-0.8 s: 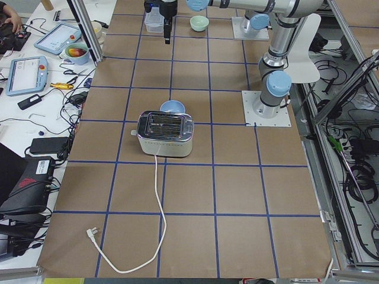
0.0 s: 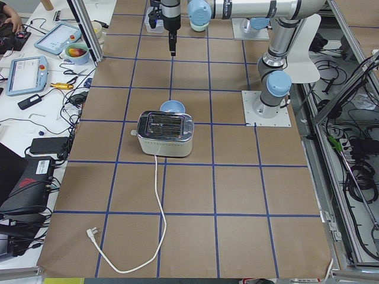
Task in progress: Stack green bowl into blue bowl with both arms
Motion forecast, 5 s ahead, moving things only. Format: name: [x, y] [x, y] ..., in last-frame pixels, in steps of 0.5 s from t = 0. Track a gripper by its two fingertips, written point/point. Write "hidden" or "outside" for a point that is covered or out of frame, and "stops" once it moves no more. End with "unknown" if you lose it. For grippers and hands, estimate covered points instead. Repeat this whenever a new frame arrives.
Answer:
blue bowl: [172, 109] [172, 109] [172, 108] [171, 104] [171, 100] [173, 78] [175, 57] stops
green bowl: [199, 24] [199, 24] [199, 24] [199, 24] [199, 24] hidden hidden hidden hidden [196, 23] [188, 21]
left gripper: [173, 56]/[173, 53] [175, 87]/[175, 84] [176, 105]/[176, 102] [174, 99]/[174, 97] [171, 94]/[171, 92] [173, 71]/[173, 70] [173, 51]/[173, 49] [168, 49]/[168, 47] [162, 48]/[162, 45] [162, 46]/[162, 44] [167, 45]/[167, 42]
right gripper: outside outside outside outside outside outside outside outside outside [198, 21]/[198, 19] [190, 18]/[190, 17]

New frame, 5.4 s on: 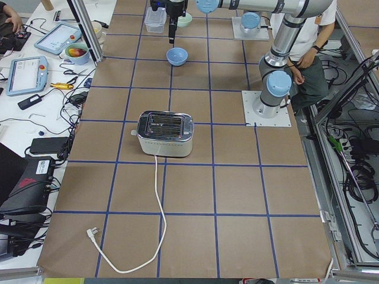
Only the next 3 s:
green bowl: [182, 20] [180, 32] [178, 43] [176, 53] stops
right gripper: [184, 17]/[184, 15] [182, 28]/[183, 25] [180, 39]/[181, 36] [178, 47]/[180, 44] outside outside outside

